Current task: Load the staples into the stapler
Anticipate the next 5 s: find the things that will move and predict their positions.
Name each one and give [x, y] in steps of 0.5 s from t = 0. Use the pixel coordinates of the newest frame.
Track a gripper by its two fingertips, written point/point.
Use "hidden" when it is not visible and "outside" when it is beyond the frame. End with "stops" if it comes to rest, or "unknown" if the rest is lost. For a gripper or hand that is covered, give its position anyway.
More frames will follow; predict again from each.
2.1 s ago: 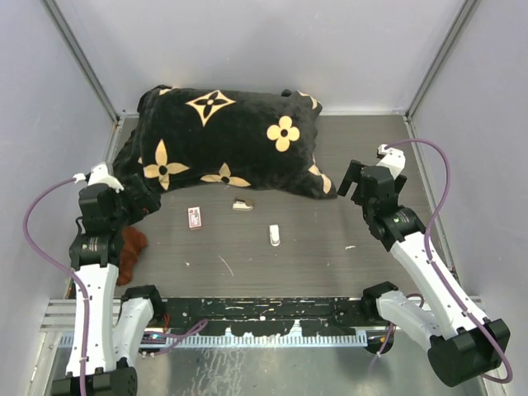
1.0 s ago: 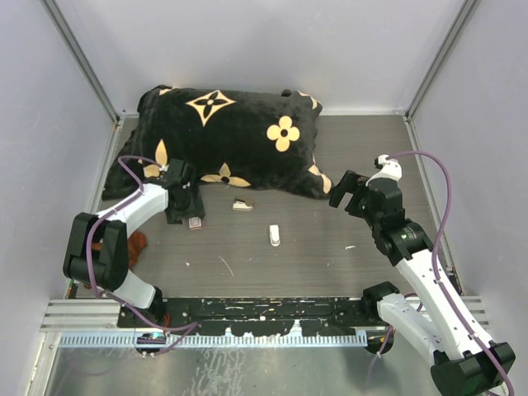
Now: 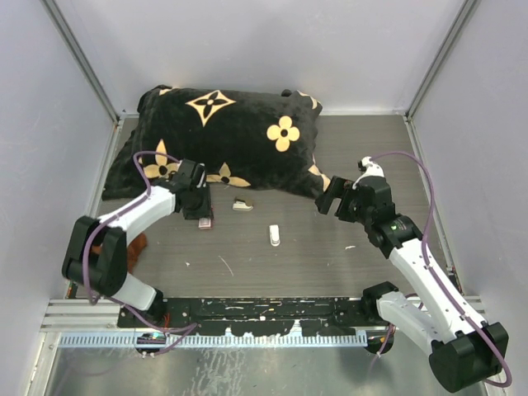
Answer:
red and white staple box: [205, 218] [234, 240] [247, 258] [248, 261] [253, 266] [257, 272] [260, 277] [261, 277] stops
robot's left gripper: [202, 218]/[211, 217] [231, 236]/[239, 239] [243, 253]/[253, 260] [239, 255]/[251, 263] [244, 261]/[252, 266] [249, 269]/[255, 277] [252, 275]/[257, 282] [252, 275]/[258, 283] [252, 276]/[258, 283] stops
robot's right gripper: [317, 201]/[343, 207] [309, 213]/[332, 216] [301, 224]/[322, 229] [292, 237]/[305, 239] [275, 248]/[286, 249] [270, 253]/[278, 253] [272, 263]/[278, 263] [268, 265]/[273, 265] [266, 270]/[271, 269] [267, 270]/[267, 270] [273, 268]/[273, 268]

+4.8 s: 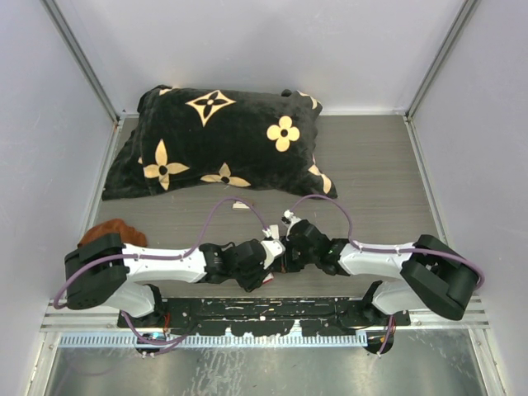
grey staple tray: hidden hidden [273, 273] [278, 271] [280, 270] [283, 269] [286, 268] [288, 267] stops
robot's left gripper: [254, 276]/[260, 283] [257, 275]/[264, 284] [257, 275]/[264, 285] [258, 275]/[265, 285] [258, 275]/[265, 285] [258, 275]/[265, 285] [258, 275]/[264, 284] [258, 275]/[264, 284] [250, 272]/[264, 291] [213, 216]/[240, 227] [186, 206]/[215, 212]
robot's right gripper: [270, 268]/[271, 268] [276, 268]/[276, 268] [280, 266]/[280, 266] [288, 261]/[288, 261] [289, 261]/[289, 261] [293, 260]/[293, 260] [296, 259]/[296, 259] [299, 258]/[299, 258] [297, 256]/[308, 256] [295, 239]/[314, 238] [274, 238]/[294, 236]

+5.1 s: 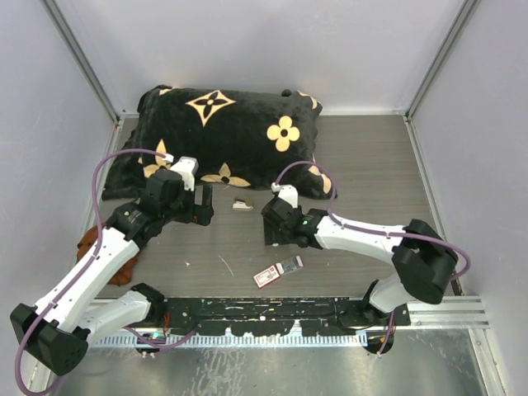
white stapler: [275, 235] [268, 234] [261, 232] [254, 235] [251, 241] [248, 247] [245, 247] [248, 240] [248, 234] stops
robot's left gripper: [183, 205]/[213, 211] [180, 206]/[209, 212] [184, 213]/[213, 218] [221, 234]/[238, 227] [239, 247]/[249, 238] [242, 250]/[247, 244] [244, 250]/[247, 245] [244, 240]/[246, 236] [244, 235]/[246, 231] stops
robot's right gripper: [269, 237]/[288, 234] [270, 237]/[280, 235] [268, 235]/[276, 234] [257, 242]/[262, 237] [249, 250]/[252, 244] [248, 252]/[252, 245] [245, 253]/[256, 236] [271, 224]/[285, 224] [263, 231]/[267, 234] [259, 236]/[261, 238] [256, 235]/[257, 237]

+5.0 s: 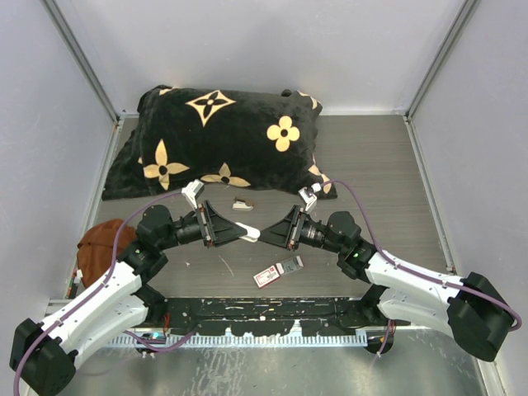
white stapler: [248, 233] [248, 231] [249, 232] [255, 241] [257, 249] [256, 252] stops
robot's left gripper: [246, 234]/[247, 231] [246, 232]/[246, 230] [240, 237]/[247, 229] [234, 222]/[248, 235] [253, 242]/[260, 266] [256, 251]/[258, 259] [258, 248]/[259, 254] [253, 248]/[255, 253] stops
robot's right gripper: [256, 235]/[257, 237] [255, 234]/[256, 235] [257, 235]/[257, 235] [267, 243]/[268, 243] [264, 249]/[265, 250] [261, 253]/[262, 253] [269, 246]/[269, 246] [272, 245]/[274, 245] [272, 243]/[280, 246] [257, 245]/[265, 246] [259, 248]/[264, 249]

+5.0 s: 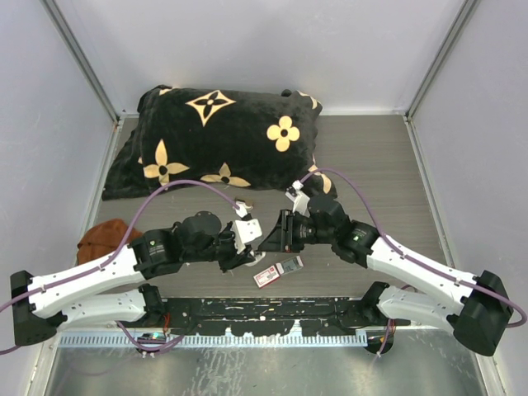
white stapler: [256, 256] [256, 255] hidden hidden [253, 239] [250, 237] [253, 237] [254, 236] [259, 238] [263, 237] [265, 237]
robot's left gripper: [252, 252]/[254, 257] [250, 250]/[253, 258] [236, 228]/[260, 243] [232, 231]/[259, 235] [220, 231]/[246, 231] [203, 239]/[229, 236] [193, 236]/[220, 233] [193, 234]/[221, 232] [196, 234]/[223, 231] [203, 231]/[229, 226] [223, 218]/[246, 211]
robot's right gripper: [259, 248]/[263, 249] [261, 249]/[262, 249] [263, 236]/[264, 236] [260, 233]/[261, 233] [264, 233]/[265, 233] [267, 232]/[268, 232] [270, 231]/[271, 231] [269, 230]/[270, 231] [275, 233]/[280, 234] [284, 230]/[293, 232] [289, 229]/[302, 231]

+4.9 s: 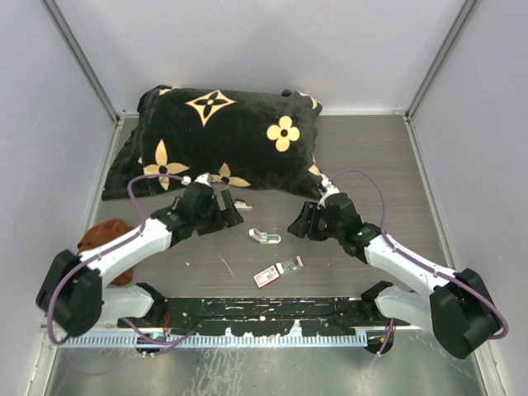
small beige stapler piece: [243, 205] [243, 205] [253, 204] hidden [267, 205] [271, 205] hidden hidden hidden hidden hidden
robot's left gripper: [219, 225]/[241, 218] [229, 207]/[254, 205] [247, 200]/[270, 202] [256, 203]/[280, 207] [258, 209]/[283, 206] [265, 200]/[286, 202] [266, 207]/[274, 209] [270, 206]/[276, 215] [258, 214]/[263, 223] [262, 223]/[266, 233] [263, 224]/[266, 234]
robot's right gripper: [289, 229]/[301, 230] [289, 231]/[304, 232] [289, 231]/[304, 232] [290, 231]/[305, 232] [291, 230]/[306, 230] [295, 230]/[310, 230] [300, 227]/[317, 228] [292, 220]/[307, 225] [283, 226]/[291, 222] [273, 227]/[279, 223] [269, 226]/[272, 225]

